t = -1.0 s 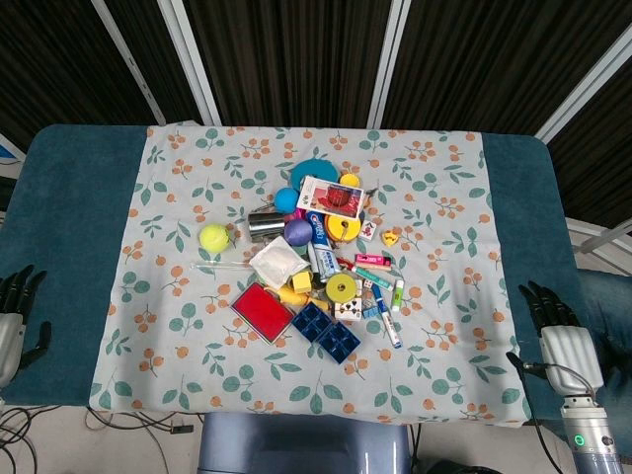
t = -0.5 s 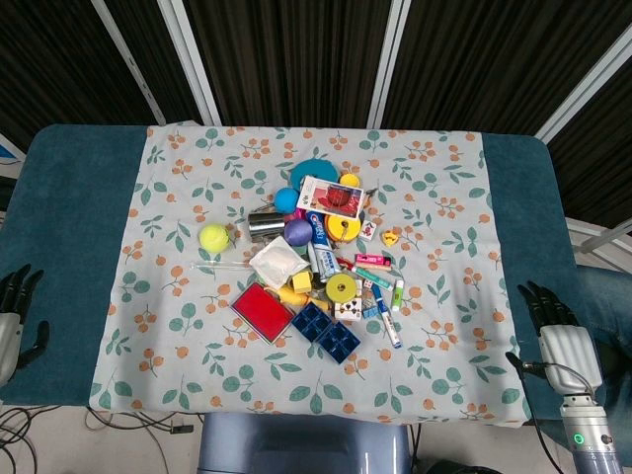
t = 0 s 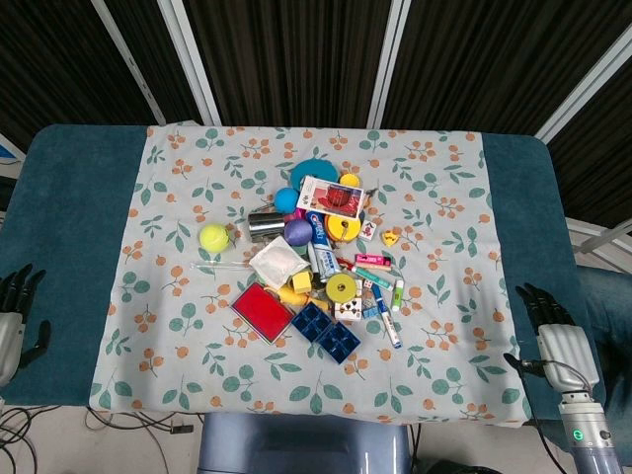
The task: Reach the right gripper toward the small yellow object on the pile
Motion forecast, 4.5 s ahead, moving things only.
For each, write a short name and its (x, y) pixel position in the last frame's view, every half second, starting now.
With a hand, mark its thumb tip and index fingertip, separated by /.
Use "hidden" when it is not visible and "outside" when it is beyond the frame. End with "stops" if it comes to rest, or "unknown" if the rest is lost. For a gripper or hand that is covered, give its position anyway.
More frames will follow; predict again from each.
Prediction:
small yellow rubber duck: (389, 238) (389, 238) (389, 238) (389, 238) (389, 238) (389, 238) (389, 238) (390, 238) (395, 233) (401, 220)
right robot hand: (505, 355)/(516, 287) (493, 340)/(501, 272) (434, 274)/(442, 209) (412, 264)/(423, 209) (399, 260)/(406, 214) (390, 255)/(397, 218) (385, 249)/(390, 221) (384, 246)/(389, 223) (389, 241)/(394, 220) (395, 228)/(400, 206)

